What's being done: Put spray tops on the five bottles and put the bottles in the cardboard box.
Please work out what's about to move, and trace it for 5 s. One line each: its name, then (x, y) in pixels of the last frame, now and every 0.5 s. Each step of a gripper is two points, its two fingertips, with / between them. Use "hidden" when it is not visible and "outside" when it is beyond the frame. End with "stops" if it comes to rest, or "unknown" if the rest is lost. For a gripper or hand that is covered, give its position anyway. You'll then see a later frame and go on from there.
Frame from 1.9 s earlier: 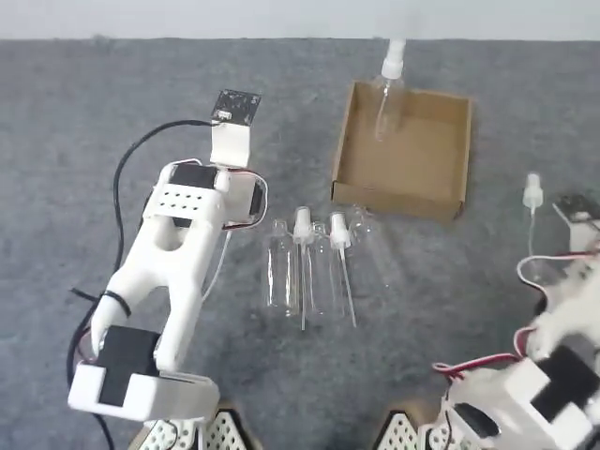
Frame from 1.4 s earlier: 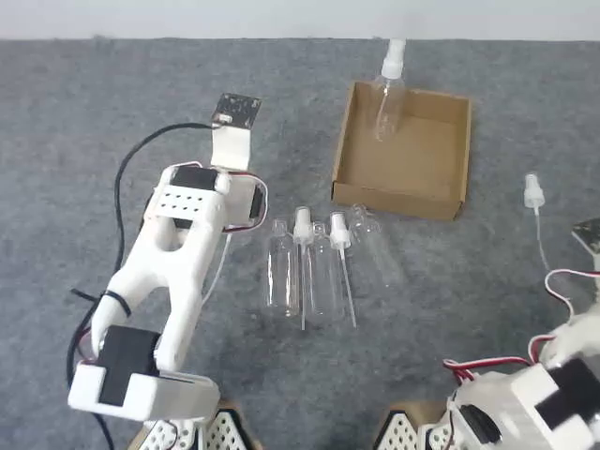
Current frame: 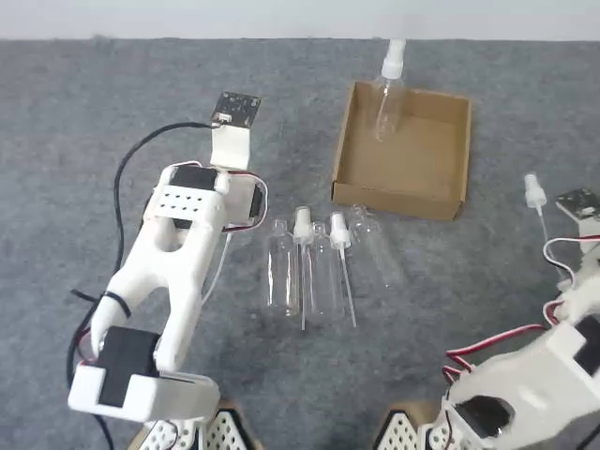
white spray top with tube: (228, 239) (228, 239) (222, 229) (185, 163) (166, 140) (150, 127) (187, 140) (187, 138) (206, 173) (244, 204) (250, 208)
white spray top with tube: (542, 217) (533, 217) stops
left gripper: (226, 209)/(241, 212) (226, 209)/(241, 212) (219, 191)/(235, 194) (167, 120)/(196, 119) (129, 94)/(159, 87) (96, 79)/(123, 66) (143, 98)/(168, 85) (142, 93)/(167, 80) (177, 124)/(200, 114) (217, 153)/(244, 148) (214, 163)/(253, 167)
right gripper: (560, 283)/(591, 306) (582, 274)/(598, 292) (577, 246)/(598, 261) (363, 206)/(396, 191) (275, 224)/(311, 197) (226, 248)/(267, 216) (226, 249)/(267, 217) (228, 252)/(268, 218) (225, 242)/(259, 206) (228, 238)/(260, 202) (229, 234)/(263, 198)

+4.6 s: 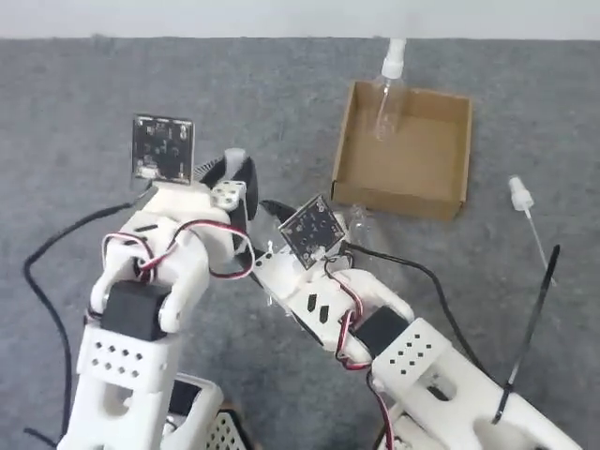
clear plastic bottle: (275, 247) (276, 245) (276, 245) (281, 241) (282, 197) (272, 180) (333, 163) (436, 123) (443, 104) (435, 107) (434, 110)
white spray top with tube: (248, 206) (250, 208) (251, 209) (256, 207) (261, 160) (259, 139) (327, 124) (439, 88) (450, 75) (442, 80) (440, 82)
left gripper: (225, 157)/(250, 156) (212, 164)/(254, 170) (187, 132)/(222, 134) (167, 133)/(207, 131) (178, 163)/(224, 162) (211, 188)/(265, 208) (225, 194)/(280, 217) (222, 195)/(257, 202) (210, 189)/(219, 191) (206, 188)/(212, 190) (205, 188)/(212, 190)
right gripper: (228, 238)/(261, 202) (230, 233)/(263, 197) (227, 226)/(262, 197) (232, 222)/(268, 194) (239, 174)/(282, 150) (237, 155)/(284, 134) (301, 134)/(348, 118) (411, 93)/(455, 87) (426, 78)/(465, 78) (420, 82)/(456, 82) (418, 84)/(454, 84)

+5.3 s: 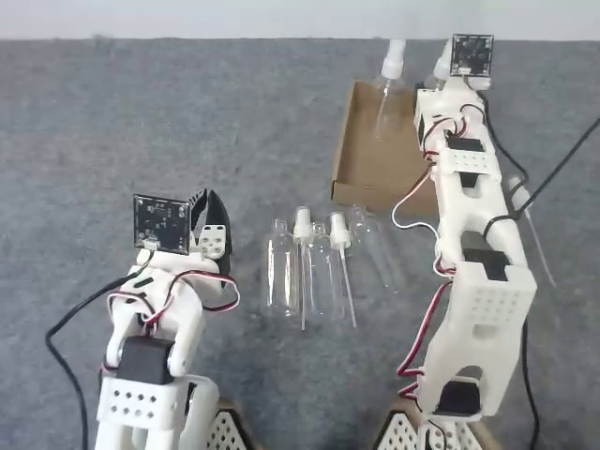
white spray top with tube: (440, 82) hidden hidden (455, 83) stops
white spray top with tube: (530, 219) (530, 219) (530, 219) (530, 219) (530, 219) (530, 220) (526, 221) (481, 227) (390, 240) (298, 253) (244, 261)
left gripper: (205, 188)/(212, 190) (205, 188)/(211, 190) (205, 188)/(211, 190) (205, 188)/(211, 190) (205, 188)/(211, 190) (205, 188)/(211, 190) (203, 188)/(209, 190) (190, 195)/(196, 195) (162, 211)/(172, 211) (134, 227)/(147, 226) (138, 232)/(156, 233)
right gripper: (417, 84)/(454, 84) (421, 87)/(481, 91) (431, 77)/(502, 79) (506, 117)/(558, 129) (517, 169)/(553, 180) (514, 188)/(536, 196) (511, 182)/(525, 187) (468, 174)/(484, 176) (386, 189)/(406, 184) (304, 203)/(328, 193) (275, 217)/(302, 204)

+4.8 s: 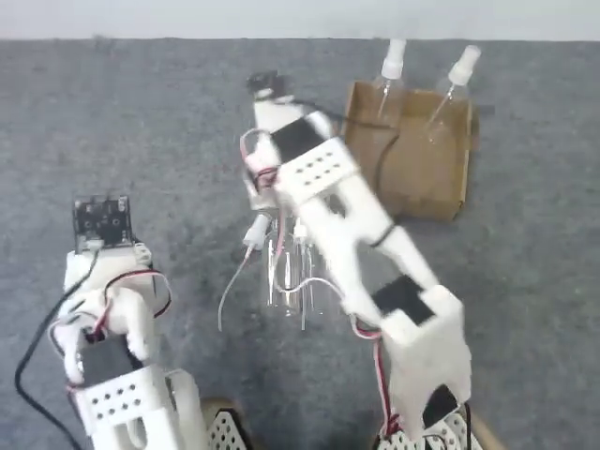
white spray top with tube: (244, 261) (244, 261) (244, 261) (238, 256) (231, 249) hidden (207, 290) stops
clear plastic bottle: (377, 249) (377, 249) (377, 249) (389, 252) (405, 255) hidden hidden hidden hidden hidden (424, 255)
left gripper: (117, 236)/(132, 235) (170, 225)/(191, 228) (224, 214)/(250, 222) (235, 217)/(257, 224) (236, 223)/(251, 228) (218, 223)/(233, 227) (210, 247)/(225, 250) (208, 251)/(223, 254) stops
right gripper: (255, 212)/(281, 198) (305, 226)/(334, 213) (355, 239)/(387, 228) (376, 248)/(409, 237) (391, 255)/(423, 245) (412, 266)/(444, 256) (412, 272)/(444, 261) (412, 276)/(444, 266) (415, 264)/(449, 255) (412, 257)/(445, 247) (407, 252)/(439, 241)

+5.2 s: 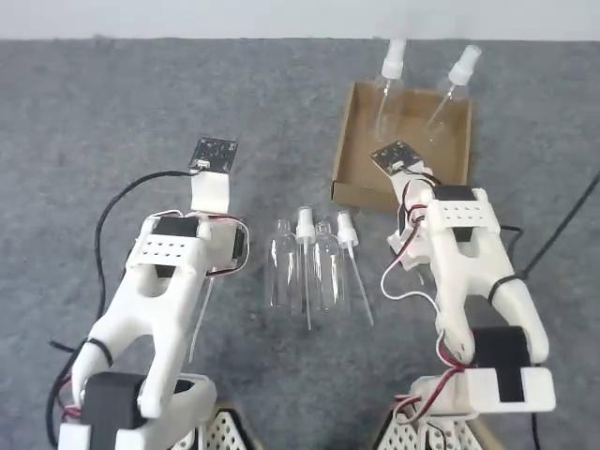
white spray top with tube: (208, 292) (208, 292) (208, 294) (208, 294) (208, 294) (208, 294) (208, 294) (196, 251) (171, 162) (188, 135) (219, 171)
clear plastic bottle: (424, 255) (427, 255) hidden hidden (559, 309) (564, 299) (565, 298) hidden (314, 262) (298, 270) (293, 272)
left gripper: (208, 254)/(223, 257) (208, 254)/(223, 257) (209, 256)/(224, 259) (209, 256)/(224, 259) (209, 256)/(224, 259) (209, 256)/(224, 259) (209, 256)/(224, 259) (198, 192)/(219, 193) (146, 109)/(175, 104) (146, 80)/(174, 70) (182, 117)/(209, 109)
right gripper: (405, 250)/(437, 239) (411, 247)/(442, 235) (464, 247)/(497, 245) (529, 263)/(562, 271) (544, 272)/(576, 282) (549, 278)/(581, 287) (549, 276)/(581, 286) (419, 228)/(456, 218) (291, 243)/(329, 217) (250, 260)/(278, 226) (245, 264)/(271, 230)

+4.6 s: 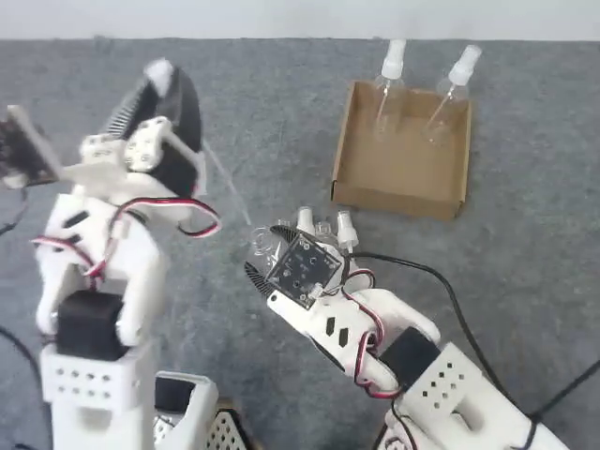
white spray top with tube: (194, 133) (225, 180) (257, 227) (273, 240) (307, 180) (284, 157) (290, 173) (389, 130) (441, 112) (404, 103) (385, 103)
clear plastic bottle: (293, 272) (293, 271) (293, 271) (300, 267) (319, 220) (288, 197) (286, 206) (385, 160) (433, 137) (394, 131) (378, 130)
left gripper: (149, 77)/(176, 66) (190, 127)/(217, 120) (231, 178)/(257, 175) (217, 168)/(255, 169) (200, 195)/(236, 201) (245, 209)/(294, 232) (245, 207)/(296, 229) (235, 206)/(278, 220) (197, 200)/(203, 201) stops
right gripper: (246, 262)/(271, 228) (245, 264)/(270, 230) (245, 266)/(270, 233) (250, 256)/(281, 225) (280, 190)/(322, 166) (256, 166)/(301, 147) (262, 176)/(307, 158) (363, 136)/(407, 121) (419, 106)/(458, 101) (382, 99)/(420, 95) (364, 99)/(400, 93)

